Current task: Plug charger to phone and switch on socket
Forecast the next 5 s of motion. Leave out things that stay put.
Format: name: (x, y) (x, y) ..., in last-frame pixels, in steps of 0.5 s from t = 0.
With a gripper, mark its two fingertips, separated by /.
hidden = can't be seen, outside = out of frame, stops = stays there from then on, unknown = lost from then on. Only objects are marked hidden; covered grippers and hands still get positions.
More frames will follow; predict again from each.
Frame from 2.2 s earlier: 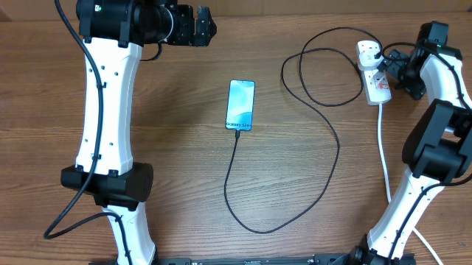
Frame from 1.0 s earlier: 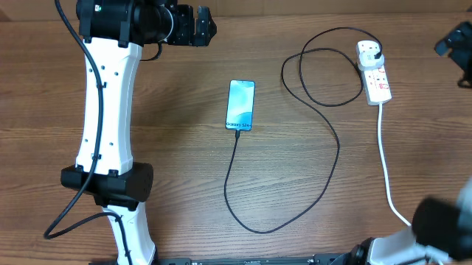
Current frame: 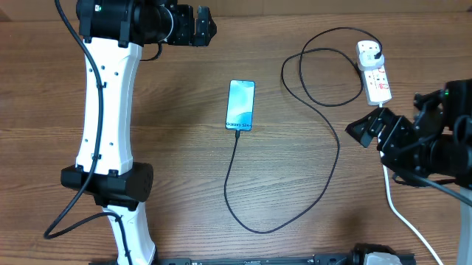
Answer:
robot's right gripper: (350, 133)/(383, 160) (346, 135)/(380, 160) (330, 149)/(362, 167) (323, 157)/(352, 166) (325, 147)/(356, 148) (330, 144)/(364, 138) (337, 140)/(372, 136) (340, 146)/(381, 136) (335, 149)/(375, 138) stops

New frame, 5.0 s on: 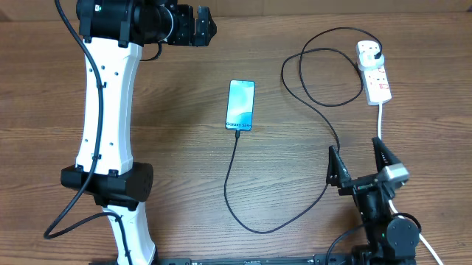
robot's right gripper: (335, 147)/(374, 139) (328, 152)/(365, 146) stops

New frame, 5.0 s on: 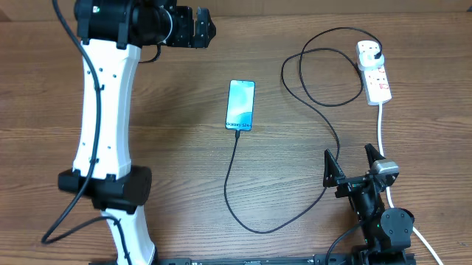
robot's left gripper: (170, 32)/(210, 32) (148, 67)/(192, 70) (137, 109)/(184, 115) (145, 122)/(189, 128) (148, 133)/(190, 142) (152, 123)/(193, 134) (152, 129)/(193, 143) (141, 136)/(183, 148) (137, 139)/(179, 150) (126, 142)/(169, 150) (124, 143)/(167, 148)

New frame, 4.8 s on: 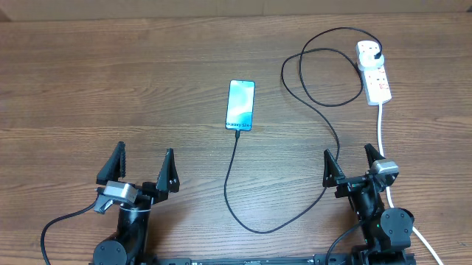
robot's left gripper: (124, 143)/(167, 149) (127, 148)/(168, 149) (131, 157)/(170, 156) stops

